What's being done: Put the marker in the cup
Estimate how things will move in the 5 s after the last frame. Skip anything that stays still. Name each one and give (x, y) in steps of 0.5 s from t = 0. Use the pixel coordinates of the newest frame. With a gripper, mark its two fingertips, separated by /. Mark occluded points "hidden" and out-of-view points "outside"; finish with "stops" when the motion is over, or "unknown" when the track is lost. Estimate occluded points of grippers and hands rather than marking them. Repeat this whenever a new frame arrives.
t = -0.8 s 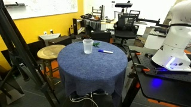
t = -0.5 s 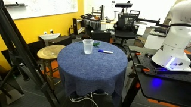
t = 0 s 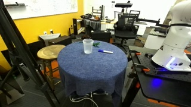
white marker with blue cap: (106, 52) (106, 52) (106, 52) (106, 52) (106, 52) (106, 52) (106, 52) (106, 52) (105, 51) (105, 50) (108, 44)
gripper: outside (115, 8)/(117, 10) (114, 16)/(116, 19) (112, 27)/(114, 31) (111, 34)/(112, 38) (111, 41)/(111, 46) (109, 45)/(110, 51) (107, 47)/(107, 52) (106, 49)/(106, 52) (106, 50)/(106, 51) (107, 46)/(106, 47)

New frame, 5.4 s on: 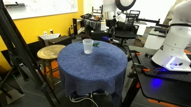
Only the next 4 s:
white marker with blue cap: (110, 40) (108, 31) (100, 29) (94, 27) (88, 30) (86, 34) (86, 38) (87, 42) (88, 45)
gripper: (112, 40)/(111, 41) (109, 31)/(109, 32) (101, 29)/(101, 30) (95, 28)/(94, 29) (89, 31)/(88, 32) (86, 35)/(86, 36) (86, 35)/(84, 38) (90, 34)/(87, 39) (97, 34)/(95, 39)

